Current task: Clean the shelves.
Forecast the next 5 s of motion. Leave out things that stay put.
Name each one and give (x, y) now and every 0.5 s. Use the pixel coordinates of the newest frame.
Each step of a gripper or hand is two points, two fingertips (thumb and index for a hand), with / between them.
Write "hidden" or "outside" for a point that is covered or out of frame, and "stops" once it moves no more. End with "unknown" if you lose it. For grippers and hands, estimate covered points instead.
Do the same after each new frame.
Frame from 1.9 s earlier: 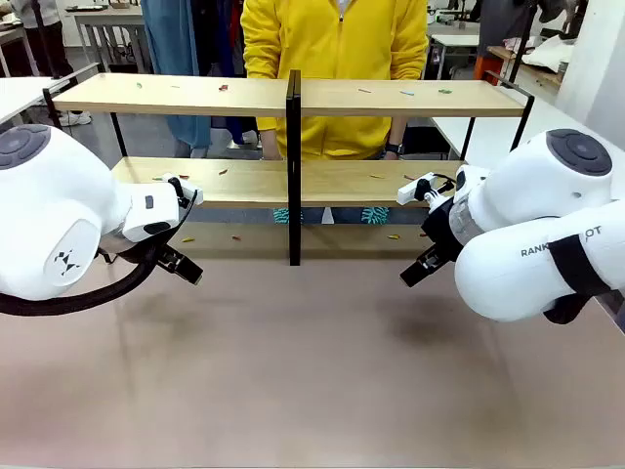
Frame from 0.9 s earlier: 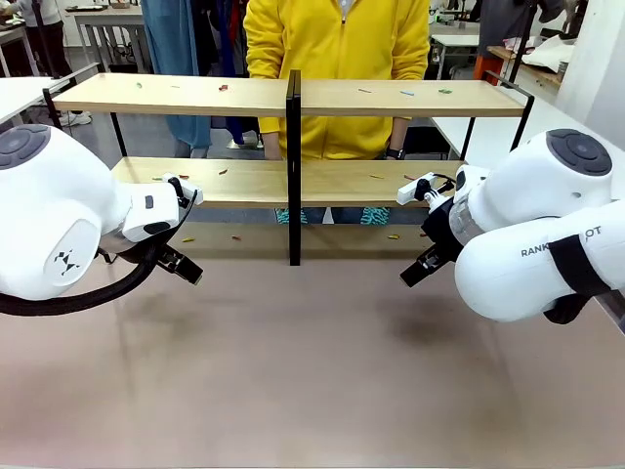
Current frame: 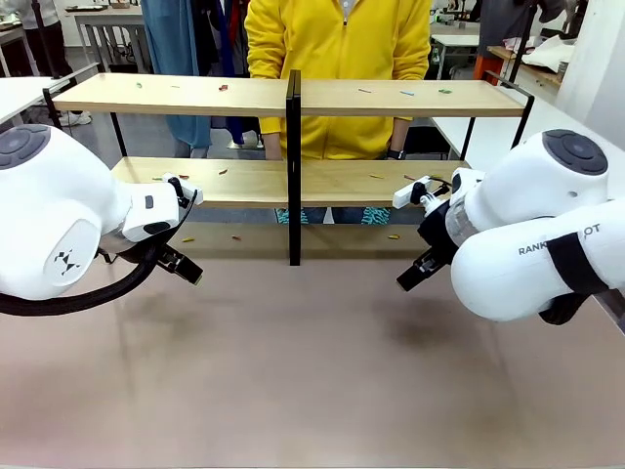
turquoise microfiber duster: (379, 195) (379, 195) (371, 191) (330, 147) (314, 21) (352, 2) (371, 0) (381, 2) (400, 8) (403, 21) (402, 26)
hand on the right: (382, 177)/(386, 189) (382, 177)/(386, 189) (378, 170)/(379, 183) (347, 134)/(351, 146) (322, 17)/(323, 39) (367, 0)/(358, 0) (376, 0)/(366, 0) (382, 0)/(369, 7) (393, 16)/(375, 28) (407, 31)/(388, 41) (411, 37)/(392, 45)
robot's left gripper: (200, 278)/(167, 257) (162, 195)/(147, 167) (19, 108)/outside (34, 109)/outside (75, 87)/(10, 53) (67, 66)/outside (53, 39)/outside (54, 40)/outside (48, 30)/outside (54, 35)/outside (62, 41)/outside
robot's right gripper: (431, 263)/(400, 286) (467, 218)/(435, 226) (530, 133)/(475, 147) (526, 132)/(469, 147) (513, 120)/(450, 127) (508, 84)/(437, 85) (508, 75)/(436, 76) (515, 64)/(441, 61) (515, 63)/(441, 60) (512, 64)/(439, 59) (510, 78)/(437, 69)

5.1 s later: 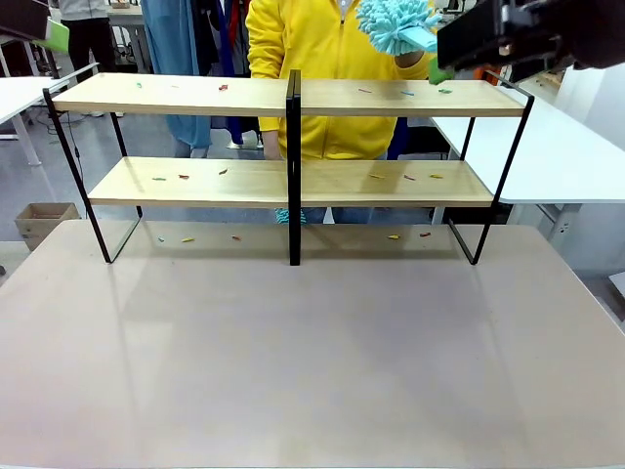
robot's left gripper: (64, 42)/outside (71, 47)/outside (73, 49)/outside stops
robot's right gripper: (506, 80)/(433, 76) (494, 81)/(429, 110) (500, 76)/(437, 99) (499, 75)/(436, 88) (499, 78)/(436, 87) (527, 70)/(464, 56) (533, 66)/(470, 51) (531, 66)/(470, 47) (542, 56)/outside (543, 67)/(513, 4) (497, 74)/(472, 17)

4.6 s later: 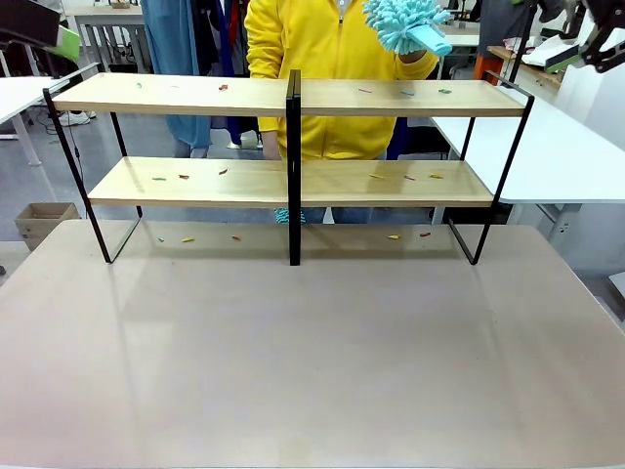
turquoise microfiber duster: (410, 26) (413, 25) (415, 25) (418, 26) (420, 26) (422, 26) (426, 29) (546, 22) (610, 18) hidden (623, 33)
turquoise microfiber duster: (287, 197) (287, 197) (288, 197) (289, 197) (291, 198) (294, 198) (297, 199) (285, 213) (281, 221) (300, 200) (343, 158)
hand on the left: (281, 177)/(275, 188) (281, 177)/(275, 188) (282, 177)/(276, 188) (284, 177)/(278, 188) (287, 177)/(281, 188) (290, 178)/(284, 188) (293, 182)/(287, 192) (278, 208)/(273, 218) (276, 216)/(270, 226) (292, 191)/(287, 203) (324, 146)/(320, 158)
hand on the right: (415, 37)/(396, 45) (417, 37)/(398, 44) (419, 36)/(400, 44) (421, 36)/(403, 45) (425, 37)/(407, 46) (431, 38)/(413, 48) (403, 133)/(400, 146) (388, 199)/(391, 211) (379, 214)/(384, 226) (361, 195)/(363, 208) (350, 157)/(345, 170)
robot's right gripper: (537, 70)/(508, 7) (488, 73)/(466, 16) (446, 59)/outside (431, 58)/(420, 13) (423, 43)/(420, 29) (422, 43)/(420, 35) (426, 44)/(424, 36) (574, 52)/(568, 47) outside outside outside

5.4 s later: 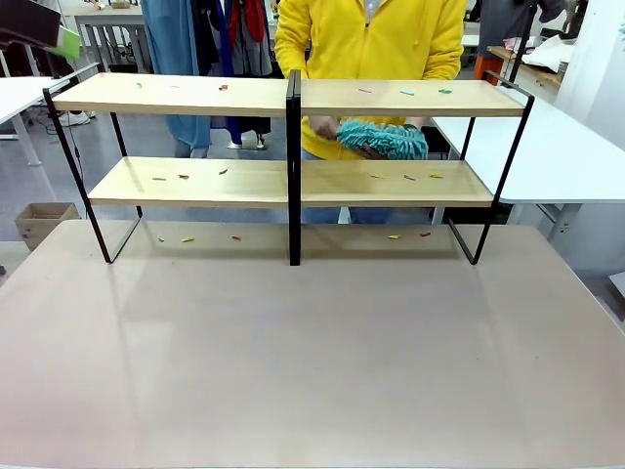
turquoise microfiber duster: (623, 33) (623, 33) (614, 104) (601, 193) (615, 211) (623, 301) (620, 313) (618, 323) (605, 278) (561, 227) (545, 236)
turquoise microfiber duster: (369, 137) (341, 41) (337, 35) (340, 53) (401, 56) (442, 61) (460, 66) (471, 66) (473, 59) (448, 37) (432, 58)
blue paper scrap: (407, 93) (407, 93) (407, 93) (407, 93) (435, 96) (475, 103) (498, 107) hidden hidden hidden hidden
hand on the left: (340, 126)/(335, 138) (328, 49)/(331, 65) (334, 27)/(339, 41) (344, 19)/(350, 28) (390, 20)/(394, 31) (433, 21)/(433, 36) (442, 24)/(440, 41) (446, 24)/(443, 43) (439, 21)/(437, 43) (414, 12)/(413, 33) (420, 17)/(419, 35)
hand on the right: (365, 143)/(355, 149) (394, 167)/(395, 180) (398, 172)/(401, 186) (396, 172)/(399, 186) (400, 172)/(403, 186) (405, 172)/(408, 186) stops

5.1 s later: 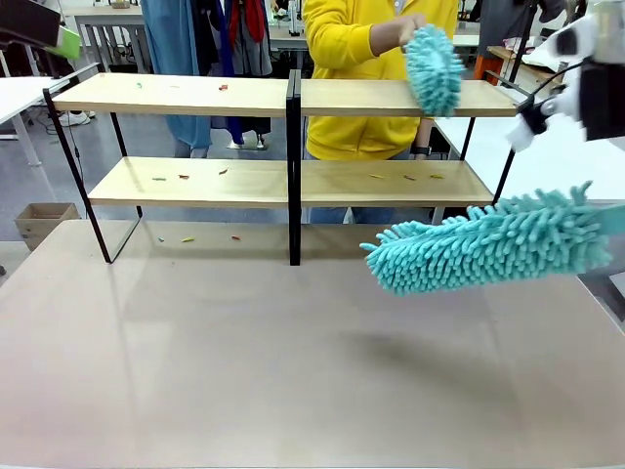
turquoise microfiber duster: (542, 237) (566, 284) (566, 286) (526, 251) (437, 176) (426, 176) (414, 181) (416, 183) (441, 183) (461, 182) (441, 177)
turquoise microfiber duster: (429, 63) (471, 63) (477, 45) (428, 77) (309, 191) (277, 221) (275, 217) (278, 207) (281, 172) (254, 102) (227, 130)
brown paper scrap: (409, 178) (409, 178) (409, 178) (409, 178) hidden hidden hidden hidden hidden (486, 246) (485, 253)
yellow paper scrap: (436, 176) (436, 176) (436, 176) (436, 176) hidden hidden hidden hidden hidden (482, 261) (482, 261)
hand on the left: (421, 18)/(420, 35) (442, 22)/(439, 43) (432, 36)/(432, 53) (387, 78)/(387, 91) (303, 162)/(297, 173) (273, 210)/(270, 221) (272, 208)/(267, 219) (273, 189)/(267, 201) (273, 134)/(265, 147) (252, 60)/(241, 72) (241, 84)/(228, 93)
hand on the right: (409, 174)/(412, 187) (410, 174)/(413, 187) (411, 174)/(414, 187) (410, 174)/(413, 187) (406, 176)/(409, 189) (384, 207)/(383, 218) (386, 208)/(385, 220) (387, 206)/(384, 218) (388, 199)/(382, 210) (392, 192)/(389, 205) (373, 179)/(373, 194)
robot's right gripper: outside outside outside (619, 221)/(621, 227) (491, 196)/(487, 199) (471, 197)/(466, 199) (449, 199)/(443, 200) (445, 213)/(439, 213) (472, 216)/(464, 216) (473, 212)/(465, 211) (453, 205)/(446, 204)

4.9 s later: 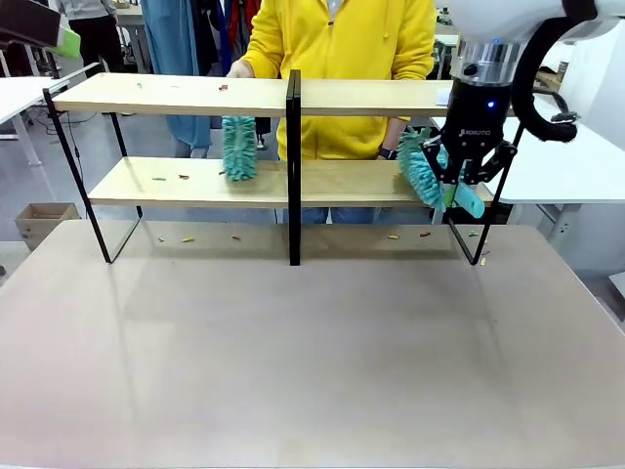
turquoise microfiber duster: (438, 173) (449, 193) (557, 227) (576, 106) hidden hidden hidden (586, 15) (493, 38) (400, 61) (334, 41)
turquoise microfiber duster: (239, 129) (178, 135) (143, 143) (134, 138) (190, 130) (225, 155) (259, 180) (279, 195) (279, 195) (279, 195) (311, 191)
olive green paper scrap: (159, 179) (138, 180) hidden (111, 248) stops
red paper scrap: (184, 177) hidden hidden (137, 246) stops
dark red paper scrap: (223, 172) hidden hidden (115, 239) stops
hand on the left: (247, 83)/(234, 93) (215, 87)/(200, 96) (200, 101)/(186, 119) (197, 107)/(182, 121) (228, 112)/(218, 125) (247, 137)/(238, 149) (265, 161)/(258, 172) (276, 175)/(270, 186) (276, 173)/(270, 184) (276, 171)/(270, 182) (288, 145)/(283, 154)
hand on the right: (374, 180)/(374, 194) (367, 177)/(368, 191) (363, 181)/(364, 195) (365, 183)/(368, 200) (367, 181)/(369, 196) (370, 180)/(371, 195) (372, 179)/(374, 194) (376, 182)/(377, 196) (380, 190)/(381, 204) (385, 197)/(385, 211) (381, 182)/(380, 196)
robot's right gripper: (458, 205)/(450, 204) (485, 218)/(479, 217) outside outside outside outside outside outside (463, 108)/(460, 112) (471, 100)/(468, 104) (339, 59)/(333, 59)

